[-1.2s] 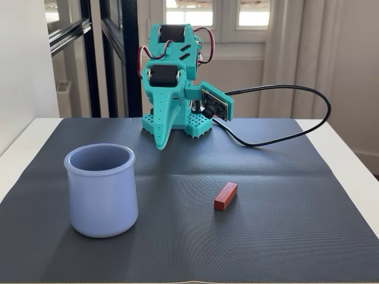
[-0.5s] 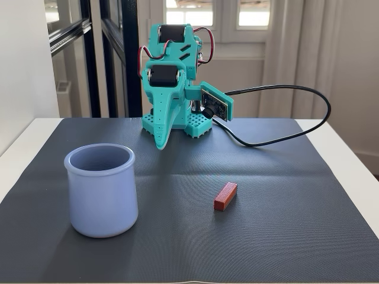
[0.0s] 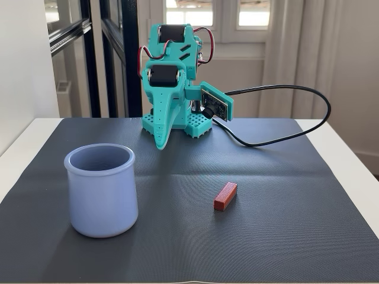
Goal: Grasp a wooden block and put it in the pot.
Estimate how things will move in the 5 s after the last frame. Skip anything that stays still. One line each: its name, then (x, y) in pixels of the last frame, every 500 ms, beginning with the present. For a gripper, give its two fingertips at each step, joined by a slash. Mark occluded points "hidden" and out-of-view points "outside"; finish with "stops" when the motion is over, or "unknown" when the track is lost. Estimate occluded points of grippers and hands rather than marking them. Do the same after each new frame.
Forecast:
gripper: (160, 147)/(160, 147) (160, 147)/(160, 147) (160, 147)/(160, 147) (160, 147)/(160, 147) (182, 139)/(182, 139) (219, 149)/(219, 149) (245, 163)/(238, 165) (234, 181)/(227, 182) (227, 184)/(212, 186) (237, 194)/(221, 195) (239, 198)/(223, 200)

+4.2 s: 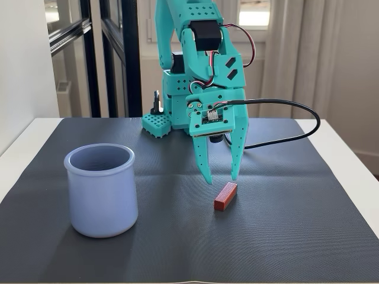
red wooden block: (226, 196) (230, 196) (234, 196) (229, 198) (197, 171) (154, 139) (107, 129) (102, 132) hidden hidden hidden
gripper: (234, 183)/(218, 185) (237, 198)/(222, 200) (240, 197)/(232, 198) (232, 198)/(226, 198) (201, 175)/(193, 176) (157, 134)/(150, 133) (107, 133)/(99, 131) (108, 138)/(99, 136) (110, 138)/(109, 137) (140, 111)/(140, 110) (163, 144)/(163, 144)

